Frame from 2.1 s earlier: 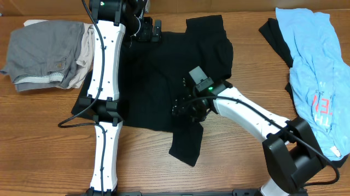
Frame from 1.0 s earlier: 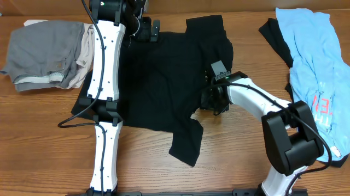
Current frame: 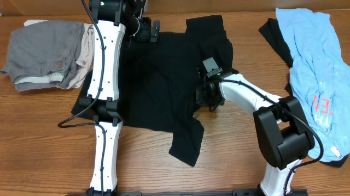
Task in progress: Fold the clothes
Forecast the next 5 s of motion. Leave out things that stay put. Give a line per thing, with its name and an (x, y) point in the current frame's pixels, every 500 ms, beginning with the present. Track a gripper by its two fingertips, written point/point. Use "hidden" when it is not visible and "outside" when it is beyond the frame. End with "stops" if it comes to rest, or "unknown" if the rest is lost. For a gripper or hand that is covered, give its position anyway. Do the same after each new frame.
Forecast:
black t-shirt: (160, 83) (168, 84) (174, 85) stops
robot's left gripper: (133, 38)/(159, 37) (133, 38)/(159, 37) (132, 38)/(158, 37) (127, 36)/(153, 36) (100, 16)/(131, 15) (81, 36)/(117, 33) (70, 95)/(100, 84) (75, 120)/(95, 105) (74, 127)/(88, 114) (77, 126)/(89, 114) (86, 115)/(86, 115)
robot's right gripper: (207, 105)/(207, 105) (236, 111)/(236, 111) (252, 107)/(253, 108) (256, 105)/(263, 109) (270, 81)/(292, 92) (269, 97)/(299, 110) (231, 122)/(258, 132) (226, 130)/(250, 140) (223, 133)/(246, 143) (223, 135)/(245, 145) (211, 138)/(229, 143)

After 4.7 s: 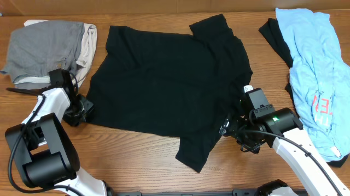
black t-shirt: (174, 85) (174, 85) (174, 85) (176, 85) (178, 84) (180, 83) (177, 79) stops
robot's left gripper: (82, 120)/(88, 114) (86, 115)/(87, 115) (86, 115)/(87, 115) (88, 115)/(88, 115) (84, 103)/(84, 103) (80, 95)/(80, 95) (86, 82)/(86, 82) (94, 87)/(95, 87) (99, 84)/(99, 84) (83, 88)/(108, 78) (81, 77)/(106, 67)
robot's right gripper: (222, 135)/(244, 145) (202, 149)/(221, 151) (201, 163)/(211, 162) (211, 166)/(211, 166) (236, 155)/(236, 155) (242, 144)/(242, 144) (243, 106)/(243, 106) (235, 93)/(235, 93) (232, 90)/(232, 90) (230, 91)/(253, 96) (219, 114)/(237, 115)

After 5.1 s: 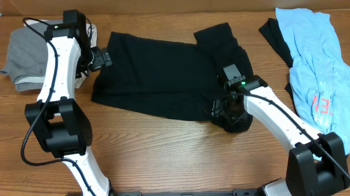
robot's left gripper: (82, 76)/(107, 67) (85, 74)/(111, 65) (85, 73)/(111, 64) (85, 73)/(111, 65) (92, 78)/(118, 72) (107, 93)/(128, 84) (103, 99)/(121, 89) (106, 92)/(111, 88) (108, 78)/(108, 78) (95, 70)/(109, 62) (86, 67)/(107, 58)
robot's right gripper: (220, 115)/(237, 116) (233, 116)/(234, 116) (252, 102)/(252, 102) (247, 101)/(266, 104) (233, 79)/(254, 83) (230, 81)/(252, 85) (230, 83)/(253, 87) (230, 83)/(253, 87) (230, 83)/(254, 87) (230, 83)/(254, 87) (228, 83)/(250, 90)

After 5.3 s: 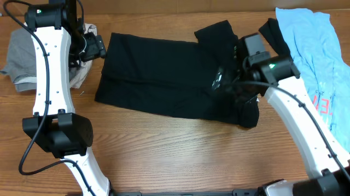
black t-shirt: (178, 77) (178, 77) (178, 77) (178, 77) (178, 77) (178, 77) (178, 80) (177, 86) (177, 90) stops
robot's left gripper: (79, 66)/(103, 57) (73, 71)/(101, 62) (97, 77)/(121, 72) (106, 85)/(128, 82) (106, 82)/(128, 79) (109, 90)/(130, 88) (108, 98)/(131, 97) (107, 114)/(130, 111) (105, 118)/(129, 115) (97, 72)/(124, 66) (82, 54)/(106, 43)
robot's right gripper: (216, 89)/(241, 95) (212, 114)/(241, 120) (209, 113)/(234, 118) (212, 103)/(236, 108) (217, 103)/(240, 109) (219, 103)/(242, 110) (219, 111)/(242, 117) (221, 124)/(245, 130) (221, 124)/(247, 130) (225, 63)/(255, 64) (214, 51)/(240, 48)

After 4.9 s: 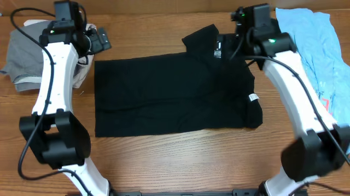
black t-shirt: (177, 90) (177, 90) (177, 90) (177, 90) (178, 90) (178, 90) (178, 90) (178, 91) (179, 94) stops
robot's left gripper: (81, 53)/(105, 42) (93, 63)/(115, 55) (94, 64)/(115, 56) (95, 64)/(112, 57) (109, 61)/(110, 61) (108, 64)/(108, 64) (112, 59)/(112, 59) (112, 62)/(112, 62) stops
robot's right gripper: (215, 50)/(242, 46) (217, 48)/(244, 44) (217, 39)/(243, 35) (214, 32)/(238, 28) (212, 31)/(235, 28) (222, 35)/(244, 33) (224, 53)/(244, 52) (226, 71)/(246, 73) (229, 77)/(251, 81) (227, 35)/(250, 38) (225, 36)/(242, 37)

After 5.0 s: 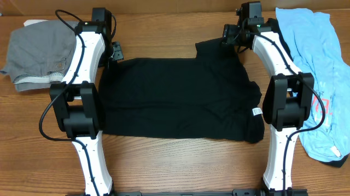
black t-shirt: (180, 96) (180, 96) (180, 96) (180, 96) (181, 95) (181, 101) (181, 108) (182, 112) stops
robot's left gripper: (111, 63)/(111, 63) (111, 63)/(111, 63) (111, 62)/(111, 62) (111, 62)/(111, 62) (108, 56)/(108, 56) (105, 67)/(105, 67) (101, 75)/(101, 75) (102, 92)/(107, 91) (89, 85)/(114, 83) (83, 73)/(110, 69) (82, 84)/(109, 80)
robot's right gripper: (225, 36)/(242, 37) (223, 39)/(239, 41) (226, 41)/(232, 42) (231, 42)/(231, 42) (250, 40)/(251, 40) (262, 58)/(262, 58) (260, 96)/(261, 96) (260, 118)/(261, 119) (256, 107)/(276, 114) (257, 102)/(281, 110) (256, 101)/(281, 108)

